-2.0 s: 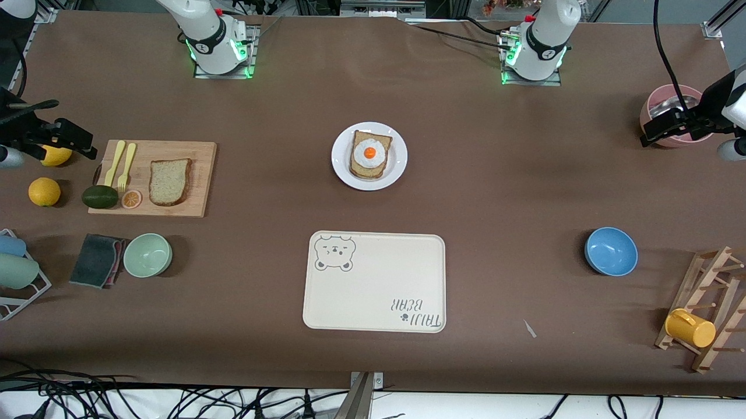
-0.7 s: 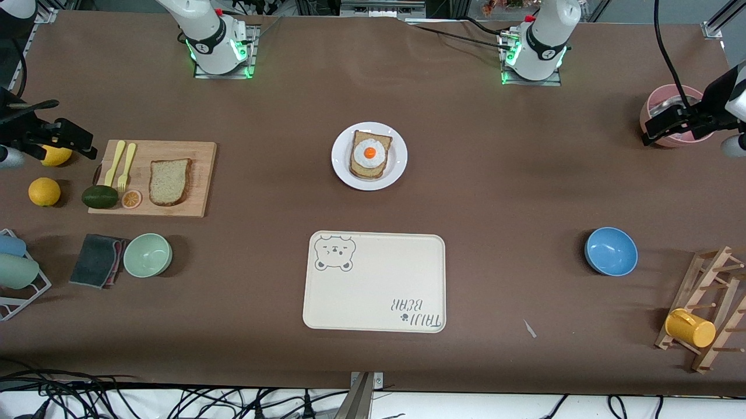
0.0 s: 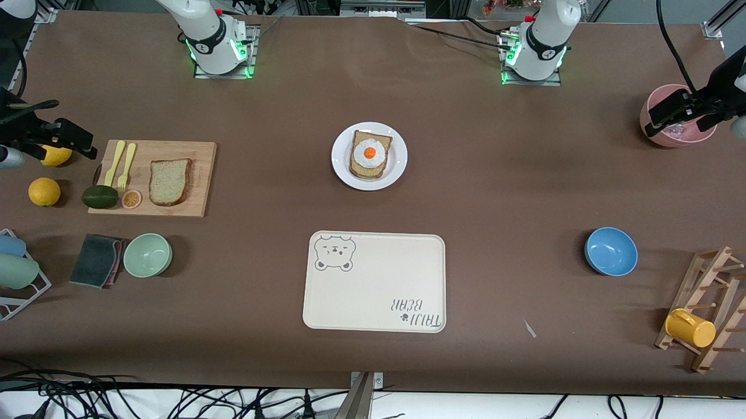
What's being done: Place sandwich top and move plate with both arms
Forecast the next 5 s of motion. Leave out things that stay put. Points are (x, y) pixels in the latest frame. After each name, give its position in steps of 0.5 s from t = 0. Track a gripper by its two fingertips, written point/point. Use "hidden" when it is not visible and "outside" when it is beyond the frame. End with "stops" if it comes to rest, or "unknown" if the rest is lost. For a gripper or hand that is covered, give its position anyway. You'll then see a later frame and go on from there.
robot's left gripper: (648, 132)/(697, 127) (650, 132)/(699, 127) (654, 133)/(702, 128) (650, 135)/(698, 130) (653, 137)/(700, 131) (650, 140)/(696, 135) (646, 144)/(692, 138) (646, 145)/(691, 140) (632, 159)/(676, 154) (618, 173)/(659, 169) (613, 173)/(652, 169)
robot's right gripper: (46, 156)/(93, 155) (47, 155)/(93, 155) (47, 155)/(93, 155) (46, 155)/(93, 155) (64, 164)/(108, 164) (114, 198)/(150, 201) (148, 195)/(181, 202) (161, 191)/(191, 198) (171, 193)/(187, 197) (175, 195)/(182, 196) (177, 196)/(179, 197)

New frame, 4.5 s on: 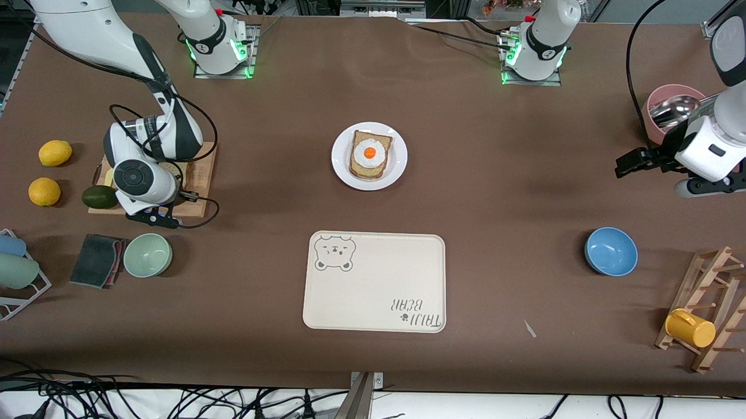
plain bread slice: (170, 182) (177, 180) (183, 178) (243, 166) (310, 154) (360, 147) (367, 150) (367, 155) stops
robot's left gripper: (618, 173)/(660, 168) (613, 173)/(653, 169) (610, 172)/(649, 168) (608, 171)/(646, 168) (604, 176)/(641, 172) (597, 182)/(632, 178) (598, 181)/(633, 177) (598, 181)/(633, 177) (593, 183)/(626, 179) (571, 186)/(600, 183) (544, 179)/(568, 180)
robot's right gripper: (175, 195)/(182, 196) (177, 196)/(179, 197) (185, 196)/(187, 197) (250, 183)/(253, 183) (313, 172)/(316, 173) (363, 158)/(366, 159) (373, 161)/(376, 162) (365, 167)/(378, 173) (345, 171)/(374, 184) (271, 190)/(306, 200) (186, 202)/(226, 208)

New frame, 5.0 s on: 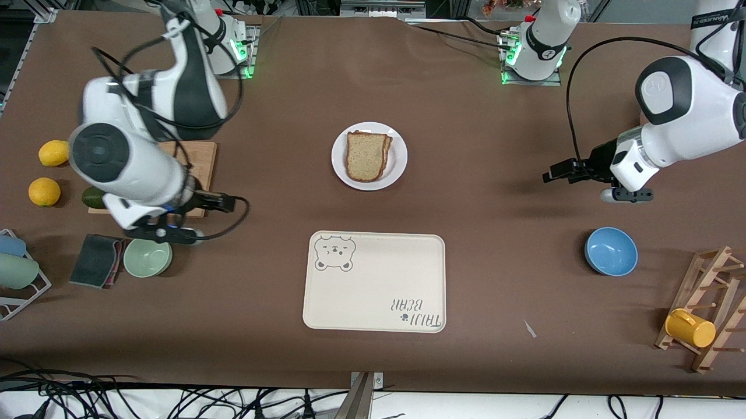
robot's left gripper: (544, 179)/(568, 180) (504, 185)/(523, 188) (458, 186)/(477, 191) (452, 180)/(470, 187) (434, 175)/(454, 183) (408, 163)/(428, 175) (405, 166)/(424, 177) (399, 163)/(414, 176) (401, 162)/(414, 174) (401, 162)/(408, 173) (400, 162)/(407, 172)
robot's right gripper: (185, 202)/(225, 208) (119, 198)/(163, 201) (87, 192)/(131, 199) (72, 186)/(116, 190) (65, 148)/(112, 151) (56, 137)/(101, 142) (55, 145)/(100, 149) (54, 151)/(99, 155) (56, 152)/(101, 156) stops

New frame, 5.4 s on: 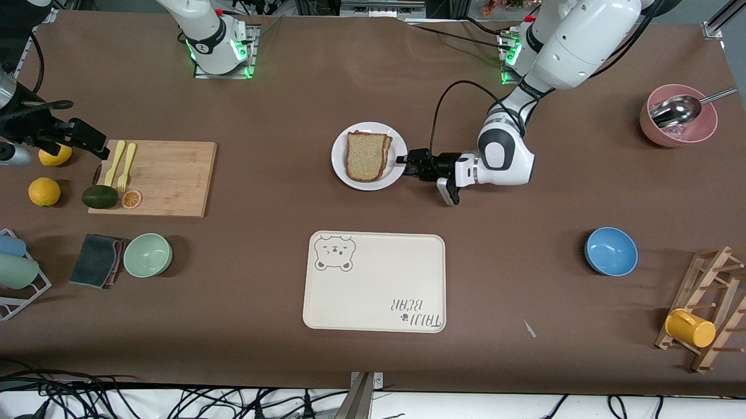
plain bread slice: (367, 156) (367, 156) (367, 156) (367, 156) (367, 156) (366, 156) (367, 158) (369, 161) (373, 168) (376, 179) (377, 202)
white plate: (369, 156) (369, 156) (369, 156) (369, 156) (369, 156) (368, 156) (370, 158) (372, 161) (376, 168) (379, 177) (380, 200)
toast slice with fried egg: (371, 155) (371, 155) (371, 155) (371, 155) (370, 155) (370, 155) (371, 157) (373, 160) (376, 167) (379, 176) (381, 199)
robot's left gripper: (396, 160)/(403, 170) (394, 159)/(400, 168) (393, 160)/(398, 169) (392, 161)/(396, 167) (393, 163)/(396, 166) (394, 165)/(395, 166) (395, 167)/(396, 168) (396, 169)/(397, 170) (399, 172)/(400, 173) (408, 183)/(408, 184) (412, 206)/(412, 207)

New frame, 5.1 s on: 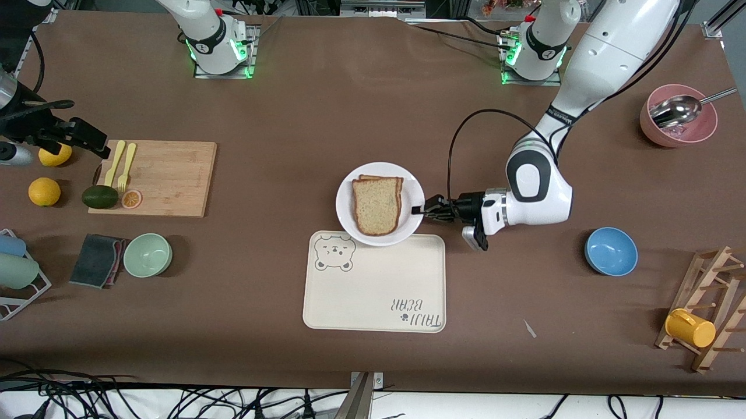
plain bread slice: (377, 206) (373, 233) (369, 251) (365, 263) (365, 272) (364, 277) stops
white plate: (380, 204) (377, 230) (374, 247) (371, 258) (371, 268) (370, 274) stops
toast slice with fried egg: (381, 203) (378, 229) (374, 245) (371, 257) (371, 267) (368, 271) stops
robot's left gripper: (411, 210)/(412, 210) (409, 239)/(409, 239) (402, 252)/(402, 252) (400, 263)/(401, 263) (401, 271)/(402, 271) (399, 275)/(400, 275) (399, 276)/(400, 276) (396, 276)/(404, 278) (400, 279)/(412, 282) (408, 274)/(422, 278) (460, 245)/(488, 252)

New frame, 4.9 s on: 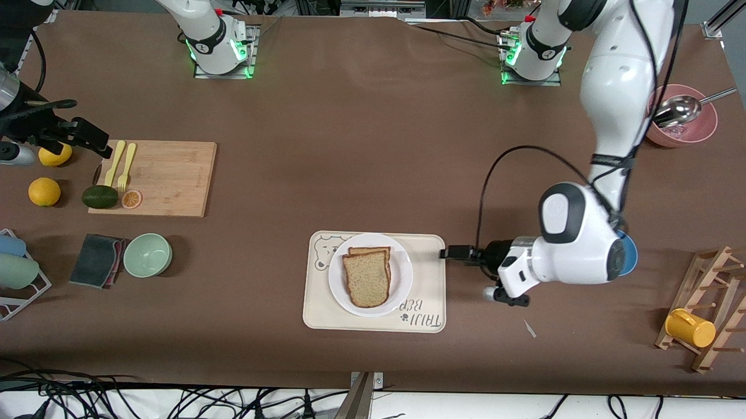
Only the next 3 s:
robot's left gripper: (439, 254)/(462, 261) (511, 232)/(546, 239) (598, 225)/(638, 226) (644, 203)/(691, 202) (649, 153)/(699, 152) (643, 137)/(694, 138) (642, 135)/(692, 139)

